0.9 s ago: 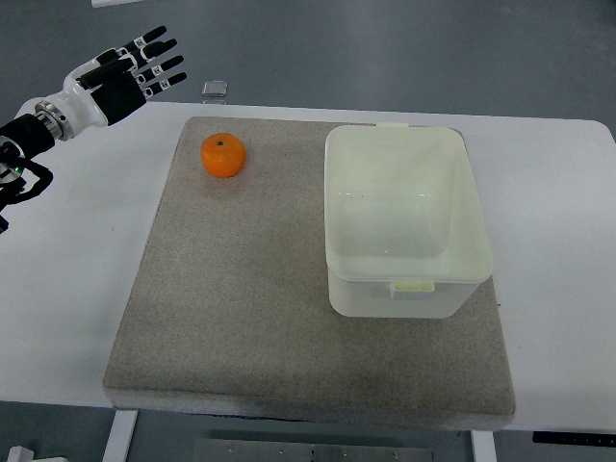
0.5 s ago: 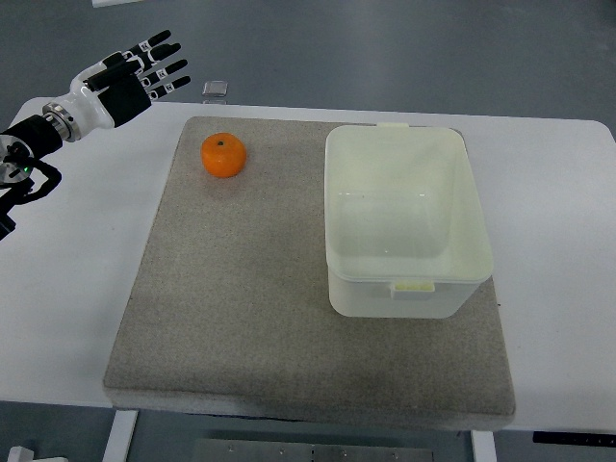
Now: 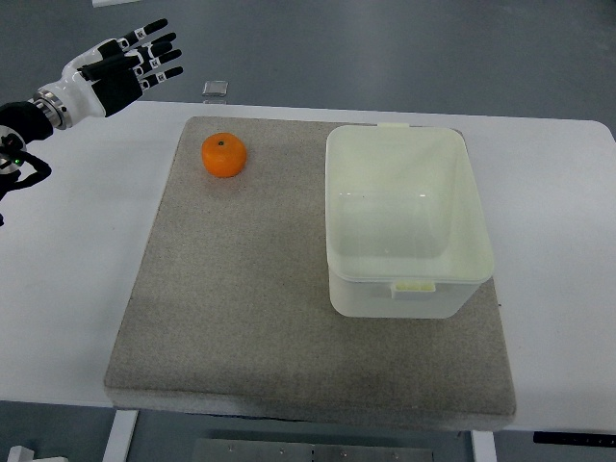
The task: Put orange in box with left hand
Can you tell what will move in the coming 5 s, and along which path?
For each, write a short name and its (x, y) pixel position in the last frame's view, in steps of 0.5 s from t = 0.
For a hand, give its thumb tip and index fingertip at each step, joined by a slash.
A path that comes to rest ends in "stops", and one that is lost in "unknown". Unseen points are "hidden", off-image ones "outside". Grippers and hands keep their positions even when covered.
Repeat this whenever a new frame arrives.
orange: (223, 155) (223, 155) (223, 155) (223, 155) (229, 144) (236, 134) (282, 99) (357, 142) (383, 178) (388, 227) (360, 238)
left robot hand: (170, 46)/(167, 21) (193, 122)/(190, 58) (219, 160)/(240, 100) (218, 177)/(244, 115) (223, 169)/(247, 115) (228, 161)/(251, 115) (270, 132)/(306, 82) (334, 172)/(388, 132) (357, 202)/(418, 167) (363, 208)/(444, 155) (370, 134)/(426, 43)

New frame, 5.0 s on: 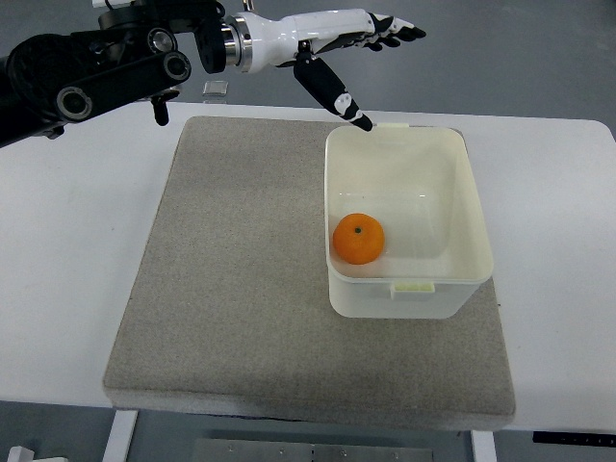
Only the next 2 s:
left robot hand: (371, 129)/(424, 35) (300, 78)/(300, 4) (260, 77)/(258, 22) (219, 75)/(215, 40) (179, 74)/(174, 58)

